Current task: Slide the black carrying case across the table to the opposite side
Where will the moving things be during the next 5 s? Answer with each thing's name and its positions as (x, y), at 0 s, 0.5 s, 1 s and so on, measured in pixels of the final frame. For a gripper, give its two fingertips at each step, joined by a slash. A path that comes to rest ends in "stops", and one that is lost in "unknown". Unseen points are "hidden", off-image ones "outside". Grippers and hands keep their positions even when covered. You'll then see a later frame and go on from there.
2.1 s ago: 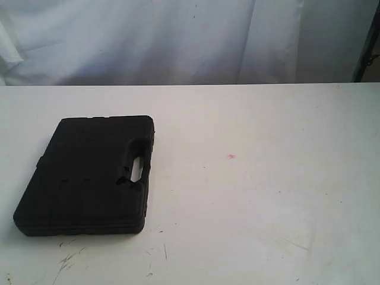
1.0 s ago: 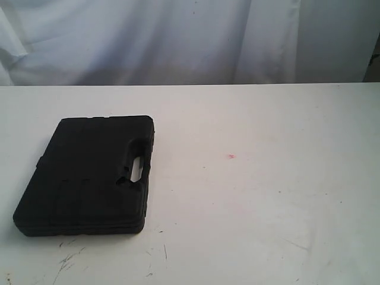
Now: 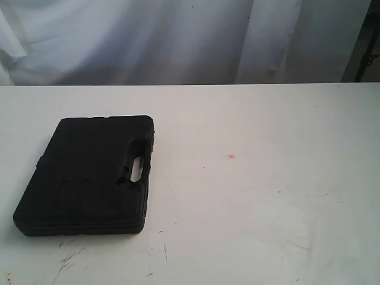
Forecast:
black carrying case: (89, 174) (89, 174) (89, 174) (89, 174) (89, 174) (89, 174) (89, 174) (89, 174) (90, 174) (99, 173) (120, 174)
robot's left gripper: outside outside (12, 105)/(12, 105) (103, 122)/(103, 122) (136, 142)/(136, 142) (143, 157)/(165, 154) (143, 166)/(165, 164) (144, 164)/(169, 162) (148, 174)/(166, 173) (155, 174)/(162, 173) (176, 179)/(183, 179)

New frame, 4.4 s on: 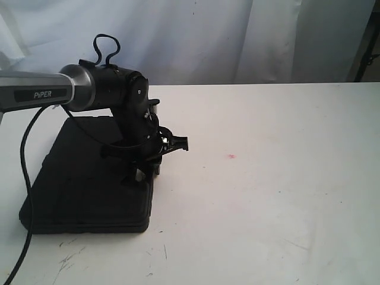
black carrying case: (94, 173) (116, 174) (137, 175) (157, 175) (173, 175) (177, 174) (182, 173) (186, 172) (190, 170) stops
robot's left gripper: (154, 174)/(161, 173) (174, 179)/(182, 178) (194, 173)/(201, 172) (213, 175)/(220, 174) (229, 176)/(236, 175) (242, 173)/(249, 172) (243, 170)/(254, 168) (241, 169)/(265, 164) (243, 151)/(267, 147) (225, 133)/(236, 133) (194, 86)/(194, 86)

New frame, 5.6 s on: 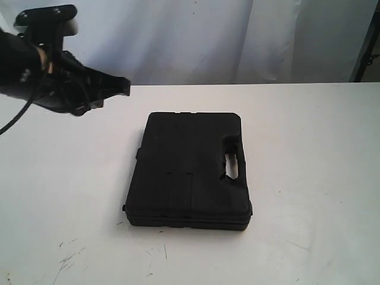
robot's left gripper: (105, 102)/(105, 102) (36, 134)/(36, 134) outside outside outside outside outside stops

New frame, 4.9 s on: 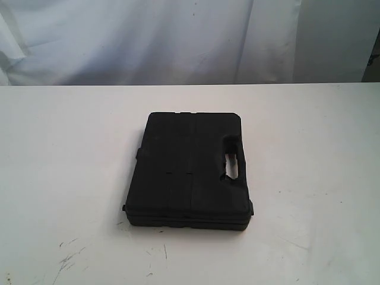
robot's right gripper: outside outside outside outside (337, 151)/(337, 151) (292, 133)/(292, 133) (247, 145)/(247, 145) (230, 149)/(250, 151) (231, 156)/(251, 158) (232, 163)/(247, 164) (233, 163)/(246, 164)

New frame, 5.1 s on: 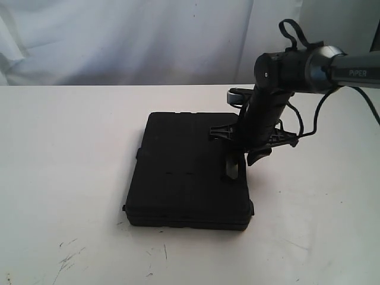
black carrying case: (190, 170) (191, 171) (213, 173) (247, 171) (281, 168) stops
robot's right gripper: (232, 164)/(246, 165) (236, 167)/(244, 168) (255, 170)/(263, 170) (295, 166)/(304, 167) (317, 164)/(326, 164) (317, 164)/(325, 164) (309, 152)/(333, 152) (306, 106)/(312, 107) (319, 81)/(319, 81) (371, 38)/(371, 38) outside

